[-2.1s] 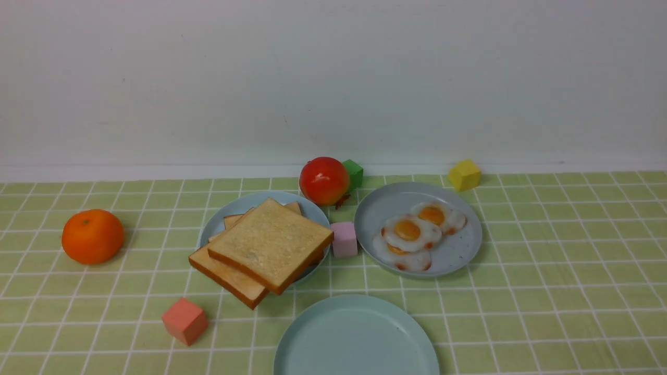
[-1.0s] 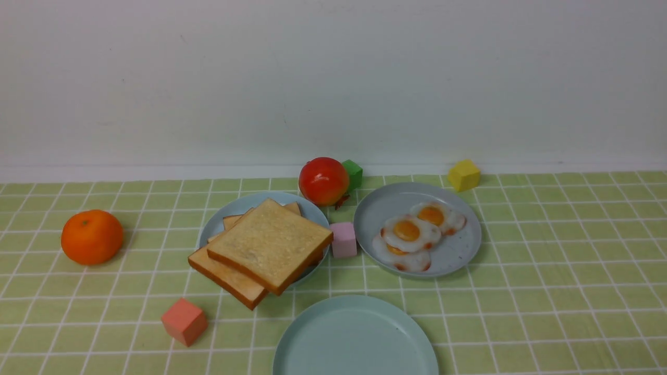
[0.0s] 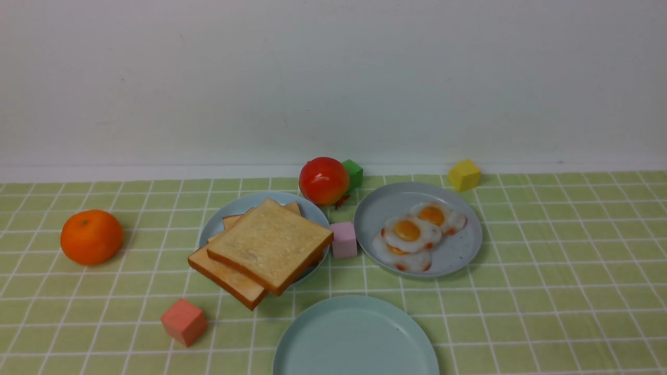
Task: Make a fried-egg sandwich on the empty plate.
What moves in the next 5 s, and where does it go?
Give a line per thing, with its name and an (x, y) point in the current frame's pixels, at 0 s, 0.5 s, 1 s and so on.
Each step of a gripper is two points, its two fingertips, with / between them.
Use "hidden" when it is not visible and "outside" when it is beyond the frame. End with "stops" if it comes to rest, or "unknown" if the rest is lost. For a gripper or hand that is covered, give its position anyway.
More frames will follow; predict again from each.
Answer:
toast slice: (271, 245) (271, 245) (271, 245) (271, 245) (271, 245) (279, 251) (316, 290) (353, 328) (366, 345) stops
robot's left gripper: outside outside (84, 209)/(106, 194) (189, 221)/(209, 215) (212, 232)/(238, 229) (227, 242)/(240, 241) (264, 226)/(266, 225) (326, 348)/(329, 347) (306, 366)/(328, 359) (282, 328)/(330, 335) (277, 247)/(277, 247)
robot's right gripper: outside outside outside (571, 204)/(593, 205) (564, 216)/(584, 215) (558, 214)/(578, 214) (559, 219)/(579, 218) (562, 224)/(583, 223) (562, 224)/(583, 223) (538, 192)/(558, 197) (454, 205)/(470, 222)

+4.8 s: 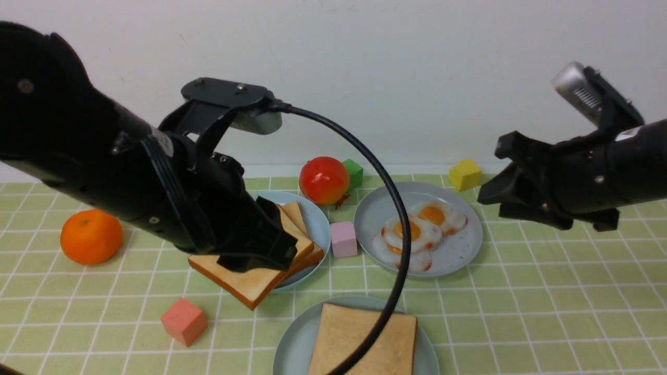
fried egg: (411, 232) (411, 232) (411, 232) (409, 232) (412, 222) (370, 306) (356, 340) stops
robot's left gripper: (265, 247)/(290, 260) (274, 255)/(274, 255) (270, 254)/(270, 254) (268, 254)/(268, 254) (225, 252)/(225, 252) (152, 279)/(153, 279) (152, 309)/(154, 310) (181, 273)/(184, 273) (146, 270)/(150, 268) (170, 283)/(194, 262) (198, 270)/(218, 247)
robot's right gripper: (480, 194)/(500, 207) (441, 217)/(456, 235) (427, 219)/(442, 241) (427, 225)/(437, 244) (434, 224)/(438, 229) (396, 248)/(402, 251) (371, 313)/(386, 315) (455, 262)/(503, 239) (495, 245)/(495, 244) (421, 268)/(421, 268) (421, 272)/(421, 271)

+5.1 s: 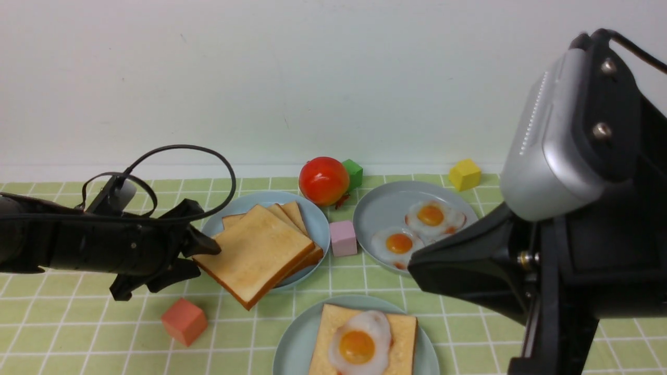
toast slice: (253, 255) (275, 274) (331, 331) (350, 335) (361, 341) stops
robot's left gripper: (199, 267)/(217, 247) (211, 245)/(215, 241) (296, 297)/(301, 296) (314, 298)/(319, 298) (310, 310)/(334, 309) (258, 250)/(285, 250) (82, 358)/(82, 358) outside outside outside outside
robot's right gripper: (420, 272)/(421, 271) (422, 295)/(423, 293) (422, 316)/(423, 313) (423, 323)/(425, 318) (429, 322)/(431, 315) (482, 267)/(488, 261) (647, 295)/(647, 295) outside stops

